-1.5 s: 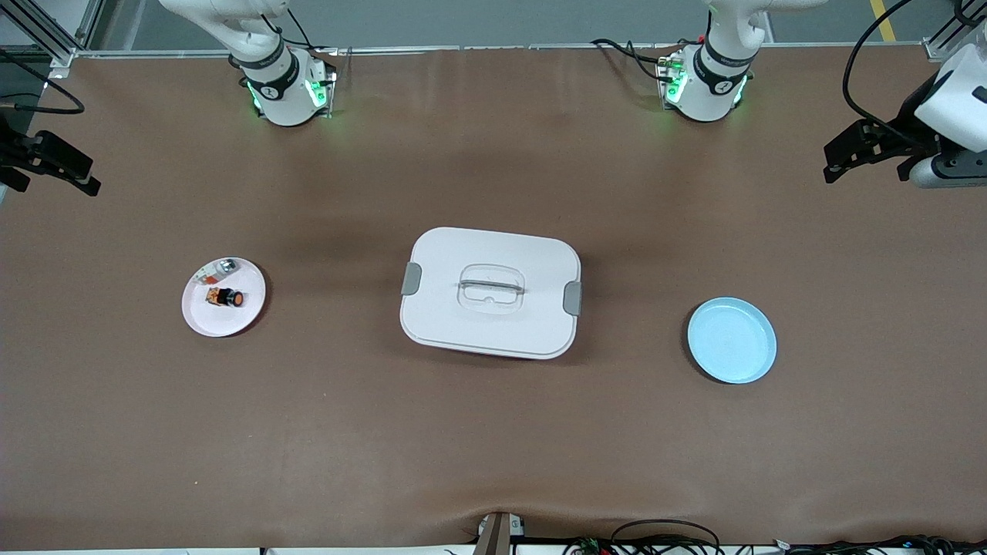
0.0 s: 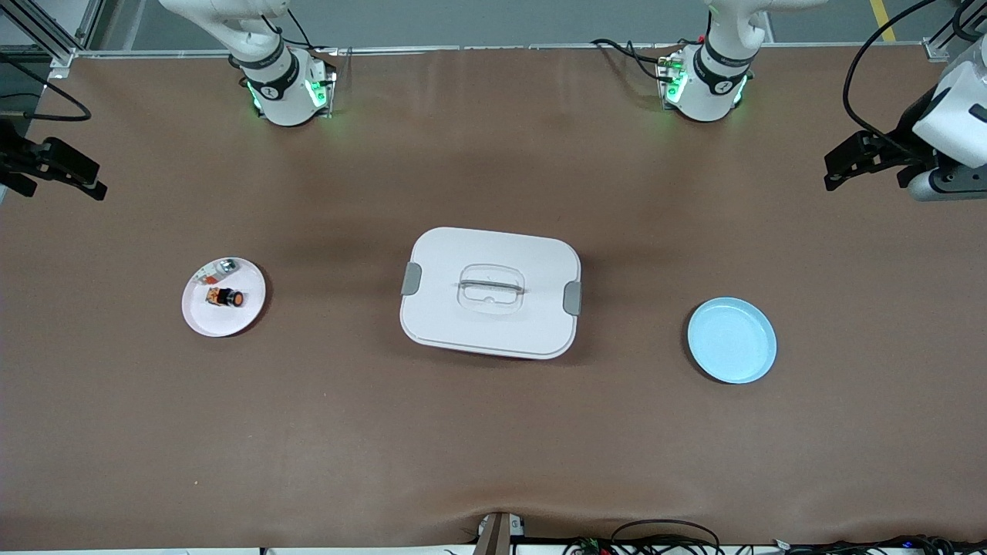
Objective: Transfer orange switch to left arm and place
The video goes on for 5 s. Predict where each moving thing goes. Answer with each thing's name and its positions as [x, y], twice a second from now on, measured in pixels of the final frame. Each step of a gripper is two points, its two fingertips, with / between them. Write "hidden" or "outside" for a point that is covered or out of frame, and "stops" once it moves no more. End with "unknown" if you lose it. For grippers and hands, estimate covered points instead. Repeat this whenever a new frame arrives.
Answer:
robot's right gripper: [36, 191]/[101, 195] [57, 199]/[119, 203] [91, 238]/[147, 242] [142, 259]/[190, 261] [158, 282]/[201, 282] [175, 292]/[216, 293] [184, 298]/[224, 297] [196, 299]/[234, 299] [202, 295]/[239, 296] [205, 292]/[241, 294] [212, 293]/[240, 294]

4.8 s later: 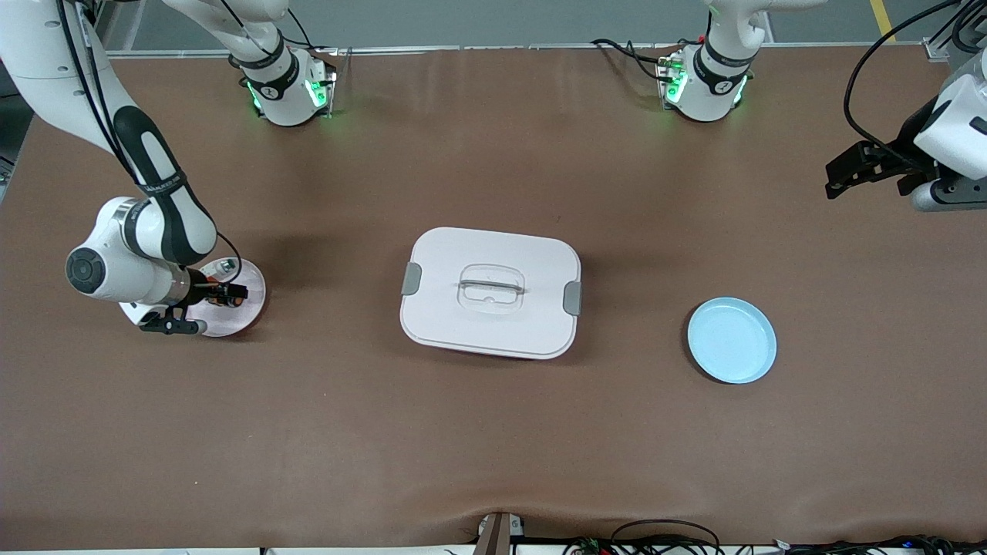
orange and black switch: [230, 296] [220, 287] [209, 279] [199, 270] [246, 235] [331, 190] [425, 165] [500, 155] [542, 160] [561, 162] [563, 162]
robot's left gripper: [830, 193]/[897, 190] [830, 194]/[896, 191] [829, 194]/[896, 191] [829, 194]/[895, 191] [829, 194]/[895, 191] [831, 194]/[897, 191] [833, 194]/[899, 191] [807, 190]/[871, 191] [701, 179]/[757, 195] [648, 170]/[692, 190] [594, 160]/[632, 180]
robot's right gripper: [206, 292]/[242, 294] [212, 293]/[239, 294] [205, 284]/[233, 284] [180, 263]/[211, 265] [224, 220]/[258, 232] [319, 170]/[350, 193] [432, 144]/[456, 174] [503, 137]/[520, 171] [553, 142]/[564, 178] [568, 146]/[577, 183] [568, 147]/[577, 184]

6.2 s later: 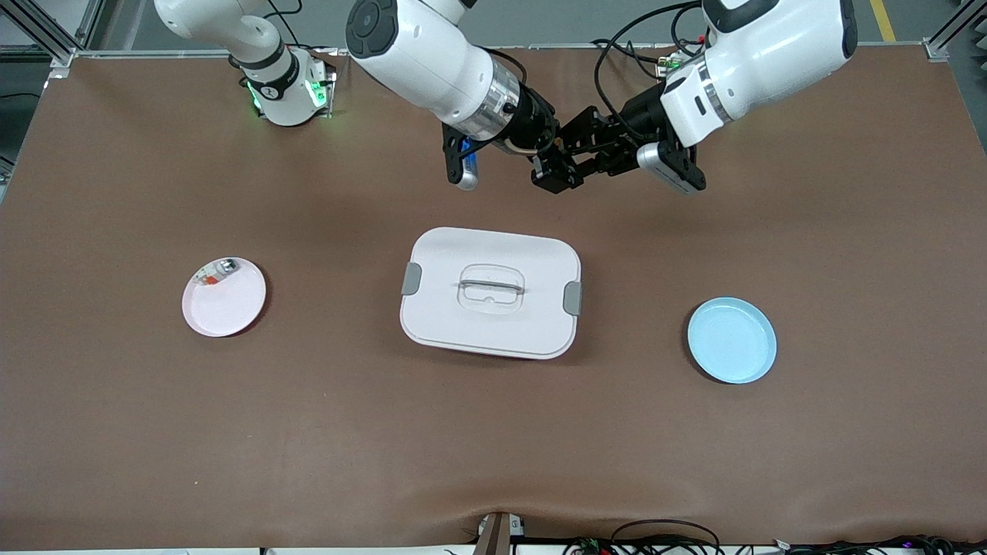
orange and black switch: [563, 162] [563, 162] [566, 165] [595, 193] [653, 239] [690, 272] [721, 303] [732, 327] [731, 338] stops
robot's left gripper: [548, 160]/[571, 173] [547, 162]/[560, 170] [547, 162]/[561, 170] [577, 184]/[592, 192] [641, 232]/[658, 241] [697, 265]/[713, 275] [714, 295]/[728, 308] [733, 321]/[742, 336] [732, 333]/[738, 348] stops
robot's right gripper: [570, 145]/[578, 182] [571, 144]/[580, 182] [571, 145]/[580, 182] [568, 137]/[579, 187] [559, 140]/[569, 191] [483, 109]/[507, 154] [381, 120]/[418, 151] [258, 154]/[306, 170] [125, 187]/[178, 191] [61, 190]/[122, 195] [42, 188]/[105, 194]

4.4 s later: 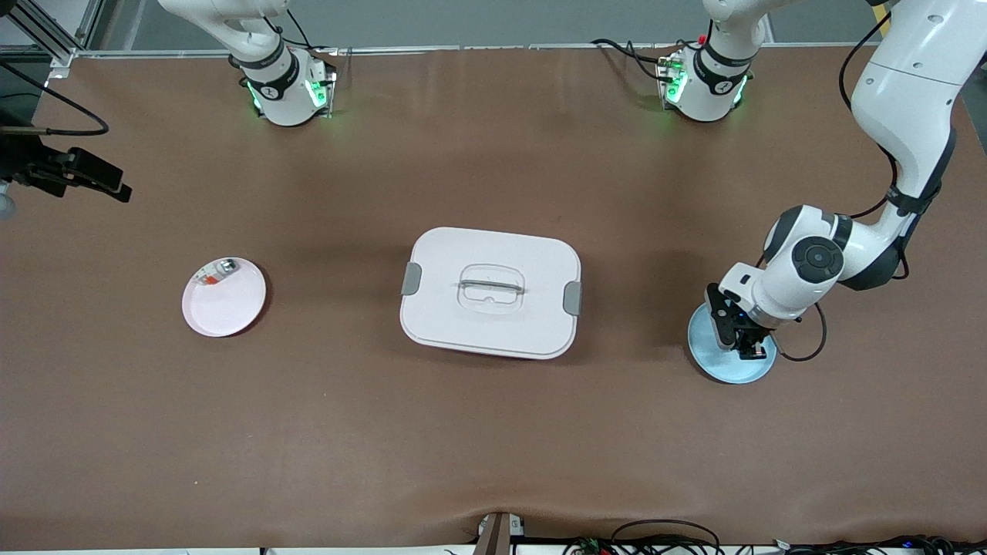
robot's left gripper: [730, 335]/[734, 350] [726, 333]/[732, 352] [747, 334]/[768, 373] [783, 338]/[816, 378] [786, 331]/[834, 363] [783, 309]/[839, 327] [790, 292]/[850, 300] [803, 273]/[868, 275] [844, 231]/[914, 227] [849, 194]/[920, 193] [838, 175]/[908, 175]
robot's right gripper: [66, 191]/[126, 196] [45, 188]/[107, 194] stops

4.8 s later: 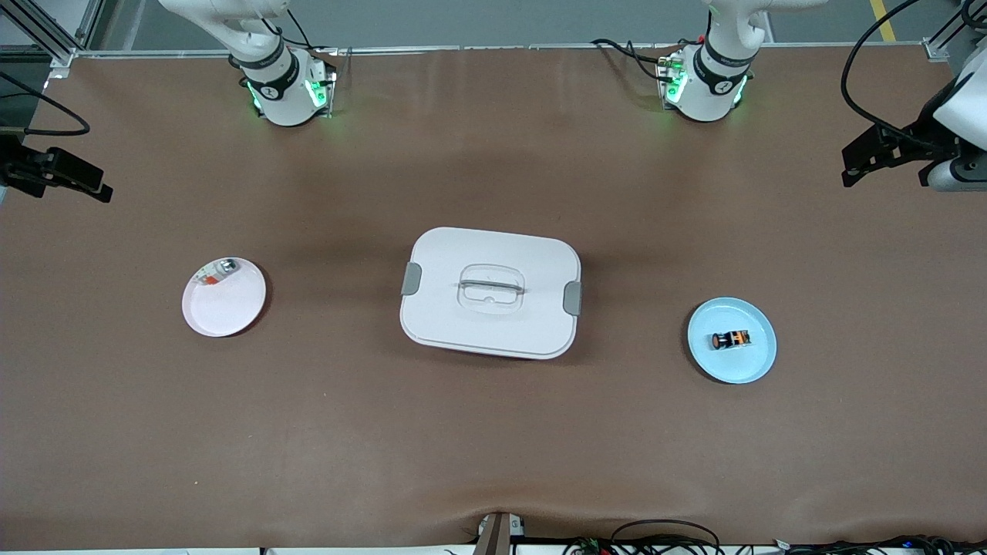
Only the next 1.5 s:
robot's left gripper: [846, 181]/[917, 181] [820, 172]/[890, 174] [825, 173]/[894, 174] [835, 174]/[904, 175]

